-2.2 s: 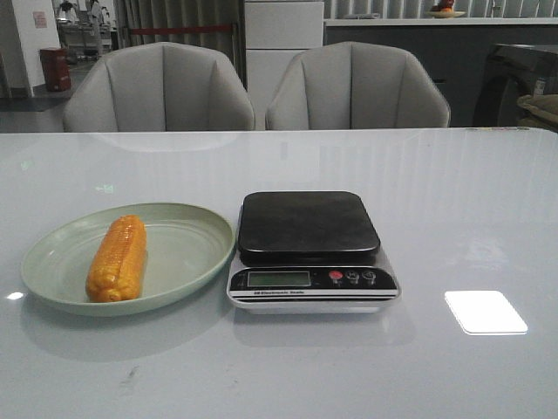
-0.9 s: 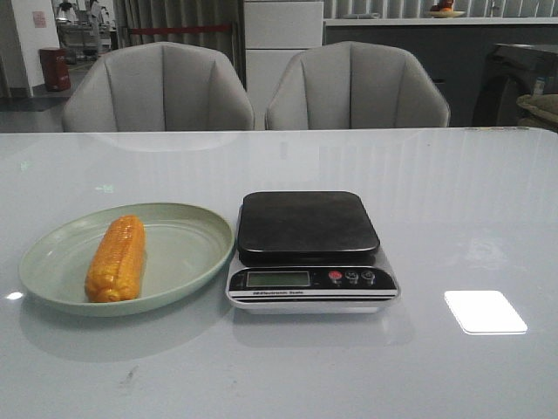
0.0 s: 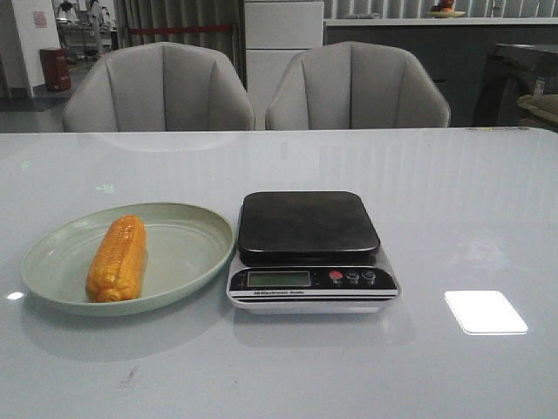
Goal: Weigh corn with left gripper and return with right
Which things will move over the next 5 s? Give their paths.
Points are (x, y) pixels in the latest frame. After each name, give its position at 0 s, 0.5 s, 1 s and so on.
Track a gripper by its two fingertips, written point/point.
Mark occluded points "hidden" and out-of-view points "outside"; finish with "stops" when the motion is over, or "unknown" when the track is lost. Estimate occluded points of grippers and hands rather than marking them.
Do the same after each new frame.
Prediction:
orange corn cob: (118, 259) (118, 259) (118, 259) (128, 254) (183, 229) (238, 203) (280, 195) (301, 215) stops
robot's left gripper: outside outside outside (64, 242)/(121, 248) (112, 285)/(158, 288) (215, 204)/(242, 203) (293, 210)/(322, 204) (295, 232)/(345, 220) (273, 155)/(329, 143) (137, 60)/(198, 45) outside

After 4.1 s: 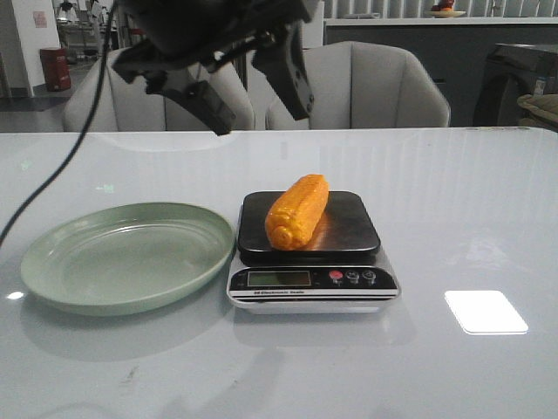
orange corn cob: (298, 212) (298, 212) (298, 212) (298, 212) (298, 212) (298, 212) (298, 212) (298, 212) (298, 212) (259, 211) (209, 210)
robot's left gripper: (254, 135)/(312, 123) (86, 30)/(146, 12) outside stops
robot's right gripper: outside outside outside outside outside outside outside (482, 70)/outside (261, 120)/(336, 136) (245, 189)/(310, 201) (257, 228)/(304, 237)

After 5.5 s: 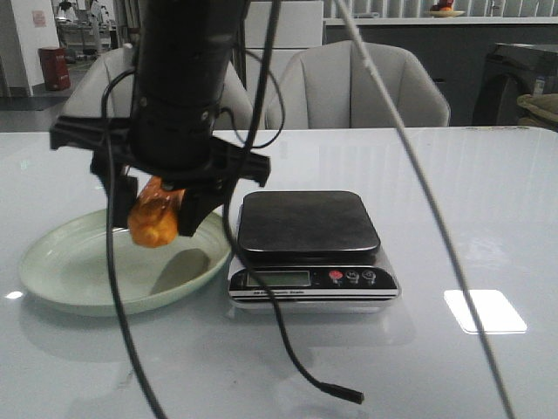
orange corn cob: (158, 209) (133, 244) (122, 259) stops
robot's right gripper: (129, 228)/(181, 236) (88, 269)/(158, 277) (170, 146)/(242, 158) (329, 38)/(397, 46) (433, 13)/(511, 27) outside outside stops

